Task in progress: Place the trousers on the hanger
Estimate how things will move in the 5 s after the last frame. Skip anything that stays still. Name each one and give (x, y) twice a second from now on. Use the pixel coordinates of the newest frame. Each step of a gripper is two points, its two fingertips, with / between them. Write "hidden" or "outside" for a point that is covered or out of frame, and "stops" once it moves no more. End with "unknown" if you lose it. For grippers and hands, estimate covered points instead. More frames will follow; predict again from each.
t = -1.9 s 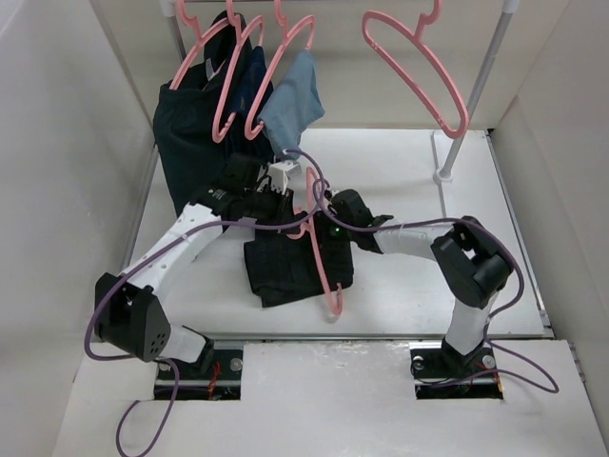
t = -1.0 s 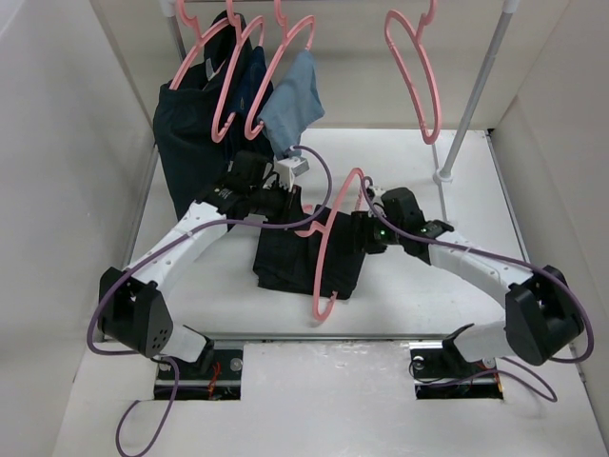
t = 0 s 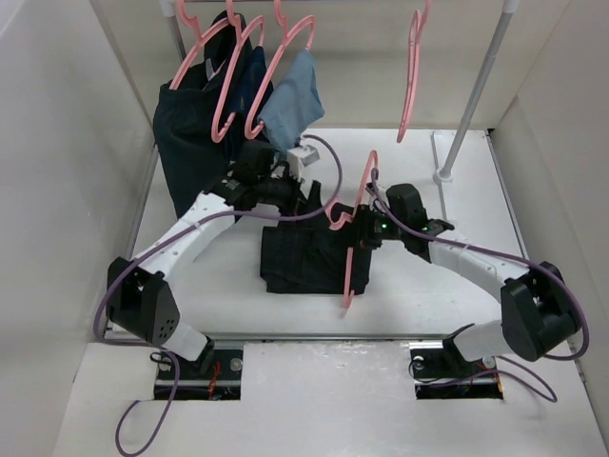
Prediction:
black trousers: (315, 250) (321, 253) (320, 251) (310, 243) (305, 250) (321, 251) (357, 254) (345, 266) (351, 272) (353, 270) (348, 235)
pink hanger: (357, 228) (365, 228) (370, 233) (369, 237) (366, 234) (365, 220) (374, 212) (366, 225) (368, 232) stops
robot's left gripper: (311, 208)/(330, 223) (321, 239)/(339, 251) (336, 250)/(338, 251) (317, 228)/(318, 230) (270, 246)/(272, 247) (287, 258)/(289, 260) (262, 237)/(281, 263) (311, 200)/(317, 240) (358, 205)/(349, 242) (351, 246)/(350, 249) (343, 210)/(343, 212)
robot's right gripper: (336, 244)/(339, 244) (349, 246)/(351, 247) (360, 248)/(362, 249) (367, 245)/(368, 247) (366, 247)/(367, 249) (354, 236)/(357, 237) (356, 226)/(358, 227) (350, 244)/(351, 245) (347, 254)/(348, 254) stops

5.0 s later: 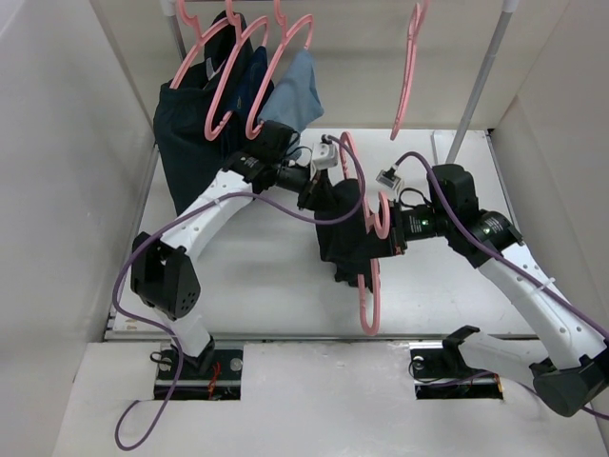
black trousers: (348, 234) (347, 238) (346, 220) (332, 203) (340, 189) (342, 196) (334, 195) (335, 191) (328, 149) (361, 118) (347, 120)
pink hanger: (367, 231) (368, 236) (360, 212) (343, 189) (339, 168) (340, 169) (340, 168) (336, 157) (339, 109) (352, 73) (349, 68)
robot's left gripper: (342, 207)/(342, 208) (337, 200)/(333, 232) (310, 196)/(303, 246) (341, 224)/(345, 261) (340, 239)/(342, 242) (345, 229)/(347, 232) (346, 215)/(348, 216) (341, 200)/(348, 219) (260, 161)/(289, 200) (254, 173)/(286, 204) (252, 175)/(284, 206)
robot's right gripper: (351, 256)/(352, 255) (351, 253)/(352, 254) (337, 214)/(338, 215) (321, 196)/(322, 198) (313, 184)/(315, 185) (309, 176)/(316, 183) (321, 191)/(324, 194) (316, 176)/(318, 178) (331, 127)/(333, 130) (340, 78)/(341, 82) (337, 72)/(337, 77)

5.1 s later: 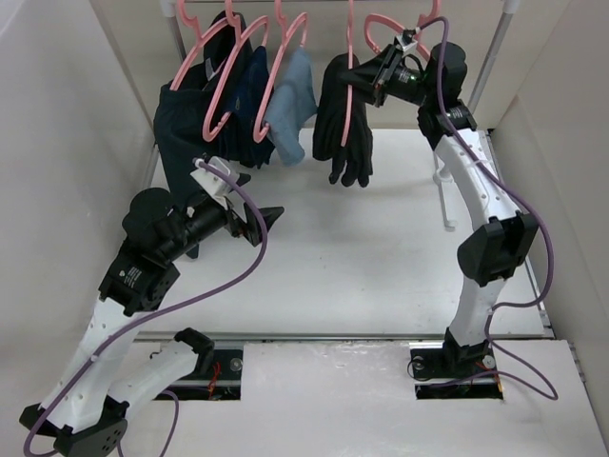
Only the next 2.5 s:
black trousers: (344, 120) (339, 105) (342, 117) (341, 106) (343, 113) (343, 113)
robot's left gripper: (251, 176)/(283, 207) (248, 182)/(280, 212) (235, 218)/(268, 235) (206, 234)/(242, 233) (189, 231)/(225, 224) (187, 231)/(224, 224)
robot's right gripper: (337, 76)/(337, 80) (341, 78)/(340, 99) (339, 182)/(351, 189) (382, 230)/(401, 242) (401, 227)/(424, 240) (403, 227)/(427, 239)

